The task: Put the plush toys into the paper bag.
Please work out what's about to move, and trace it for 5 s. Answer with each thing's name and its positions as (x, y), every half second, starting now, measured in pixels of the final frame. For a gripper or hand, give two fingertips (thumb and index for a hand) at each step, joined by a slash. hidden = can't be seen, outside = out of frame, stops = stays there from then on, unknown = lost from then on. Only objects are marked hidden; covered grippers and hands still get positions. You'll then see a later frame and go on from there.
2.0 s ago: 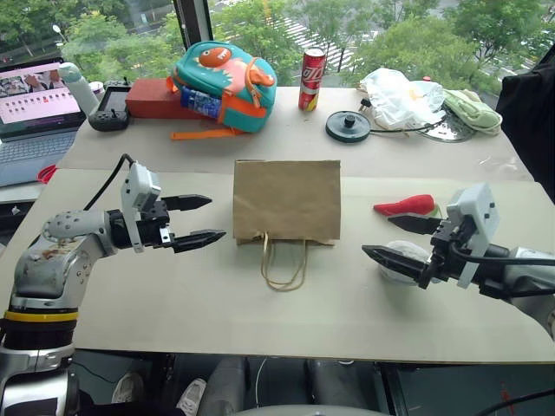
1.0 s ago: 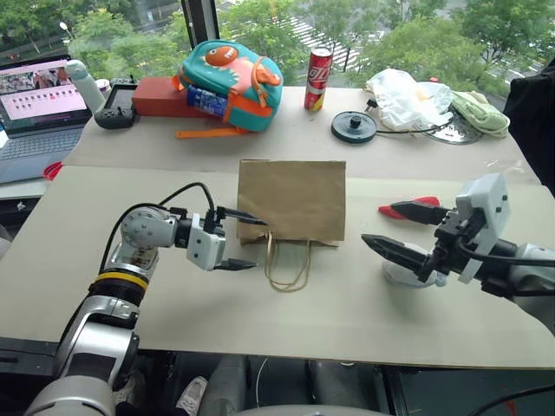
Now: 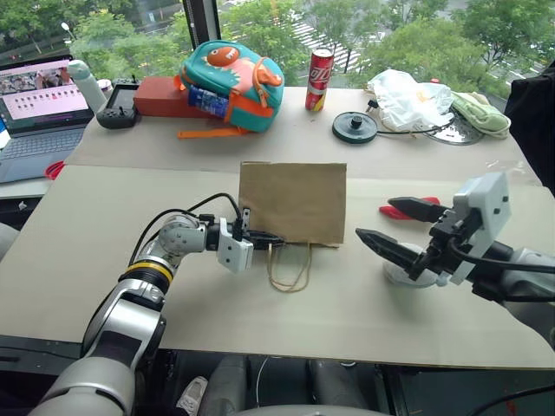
brown paper bag: (292, 205) (293, 196) (296, 187) (302, 187) (306, 188) (302, 186) (299, 185) (307, 187) stops
left gripper: (284, 239)/(284, 244) (284, 219)/(285, 222) (289, 177)/(290, 180) (296, 170)/(297, 173) (302, 162)/(303, 165) (301, 153)/(302, 156) (301, 145)/(302, 147) (300, 140)/(301, 143) (301, 141)/(301, 144) (304, 146)/(304, 149) (302, 150)/(303, 153)
right gripper: (388, 201)/(356, 230) (389, 203)/(357, 229) (385, 209)/(357, 227) (344, 203)/(328, 214) (312, 198)/(306, 204) (305, 199)/(298, 205) (298, 200)/(291, 206) (305, 198)/(300, 203) (358, 206)/(350, 212) (416, 249)/(386, 262) (404, 252)/(388, 259)

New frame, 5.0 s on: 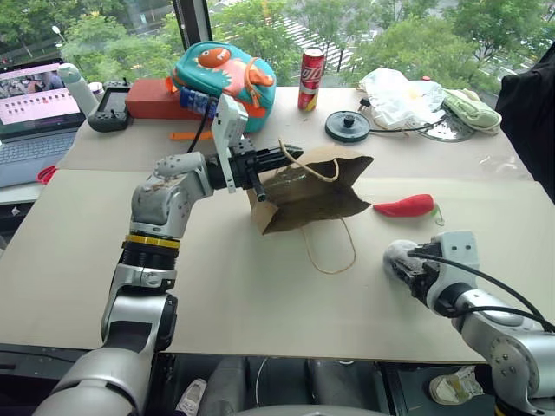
brown paper bag: (309, 187) (309, 186) (301, 184) (296, 184) (296, 186) (297, 186) (301, 185) (304, 186) (301, 187) (297, 189) (300, 185)
grey round plush toy: (408, 263) (407, 204) (338, 196) (300, 190) (286, 190) (281, 190) (282, 188) (283, 193) stops
red chili pepper plush toy: (408, 206) (408, 206) (408, 206) (409, 207) (412, 207) (408, 206) (413, 209) (418, 212) (394, 215) (340, 214) (343, 250)
right gripper: (404, 252)/(388, 259) (406, 193)/(388, 200) (336, 186)/(321, 195) (307, 177)/(290, 189) (310, 170)/(292, 185) (403, 176)/(377, 192) (412, 195)/(391, 201) (411, 204)/(404, 207) (397, 195)/(392, 198) (369, 162)/(365, 165) (369, 194)/(366, 197)
human hand on the left: outside outside outside outside outside outside (24, 4)/(111, 192) (28, 80)/(109, 246) (31, 230)/(9, 354) outside outside
human hand on the right: outside outside outside outside outside outside (540, 170)/(537, 176) (536, 166)/(532, 172) (534, 164)/(531, 170) (529, 159)/(526, 166) (535, 164)/(532, 170)

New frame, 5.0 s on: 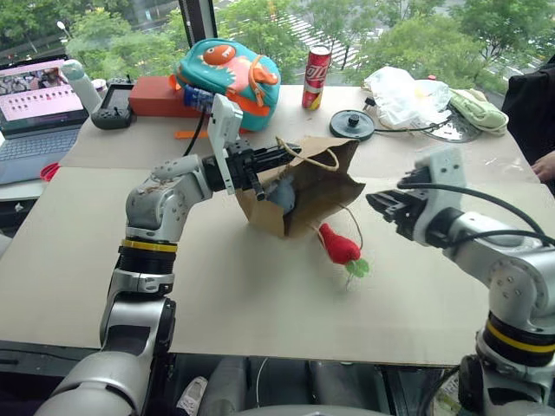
red chili pepper plush toy: (343, 250) (339, 250) (339, 250) (342, 241) (358, 209) (369, 212) (361, 205) (321, 187) (313, 185) (305, 188) (305, 188)
left gripper: (300, 147)/(301, 150) (302, 147)/(303, 150) (303, 147)/(304, 150) (303, 149)/(304, 152) (304, 151)/(305, 154) (307, 153)/(308, 156) stops
right gripper: (369, 194)/(366, 197) (357, 227)/(330, 249) (357, 249)/(333, 263) (351, 244)/(345, 249) (365, 213)/(360, 218) (376, 218)/(372, 224) (366, 212)/(362, 217) (325, 186)/(321, 191) (307, 170)/(295, 179) (374, 169)/(339, 185) (346, 209)/(317, 235)
human hand on the right: (535, 164)/(532, 170) (531, 161)/(527, 167) (530, 159)/(526, 166) (552, 185)/(549, 191) outside outside outside (527, 162)/(531, 169) (529, 158)/(531, 167) (547, 172)/(545, 179) (551, 170)/(549, 177)

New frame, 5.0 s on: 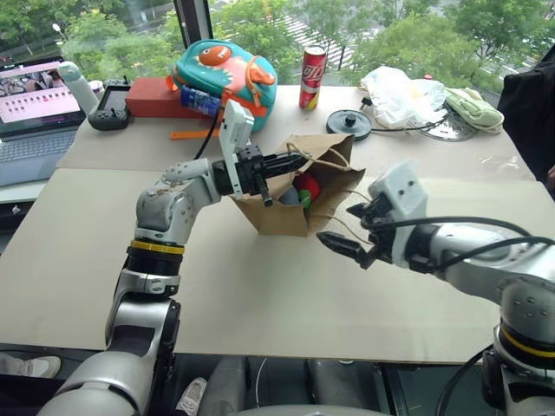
brown paper bag: (298, 185) (299, 185) (299, 183) (319, 205) (322, 206) (325, 212) (336, 218) (338, 218) (337, 219) (333, 221) (330, 222)
grey round plush toy: (285, 196) (285, 196) (287, 195) hidden hidden hidden (328, 227) (328, 227) (328, 227) hidden hidden
red chili pepper plush toy: (305, 188) (307, 188) (306, 186) hidden hidden hidden (343, 211) (343, 211) (341, 211) (338, 212) hidden
left gripper: (310, 155)/(311, 158) (311, 155)/(312, 158) (310, 155)/(311, 158) (315, 146)/(316, 149) (297, 168)/(304, 174) (298, 147)/(317, 159) (285, 159)/(302, 171) (270, 187)/(284, 206) (285, 205)/(297, 232) (293, 211)/(305, 240) (296, 209)/(310, 237)
right gripper: (346, 209)/(317, 235) (333, 232)/(329, 236) (336, 211)/(333, 214) (350, 176)/(347, 179) (320, 198)/(316, 202) (348, 162)/(314, 187) (369, 146)/(345, 167) (383, 191)/(376, 197) (362, 238)/(360, 241) (343, 223)/(340, 226) (328, 215)/(325, 218)

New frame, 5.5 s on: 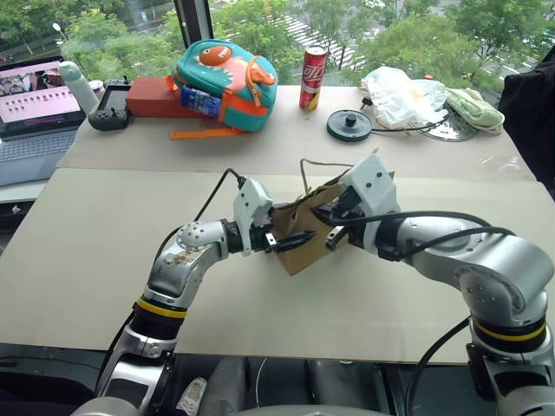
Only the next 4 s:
brown paper bag: (326, 223) (324, 225) (328, 206) (283, 217) (271, 264) (283, 264) stops
left gripper: (299, 206)/(315, 233) (304, 216)/(308, 223) (302, 203)/(304, 206) (252, 210)/(254, 212) (242, 250)/(243, 253) (251, 251)/(252, 255) (250, 240)/(251, 266) (218, 226)/(220, 253) (184, 219)/(183, 243)
right gripper: (313, 207)/(310, 210) (314, 204)/(311, 206) (341, 227)/(338, 230) (396, 216)/(395, 218) (386, 237)/(384, 241) (376, 233)/(375, 237) (374, 235)/(373, 239) (377, 233)/(376, 236) (382, 229)/(380, 232)

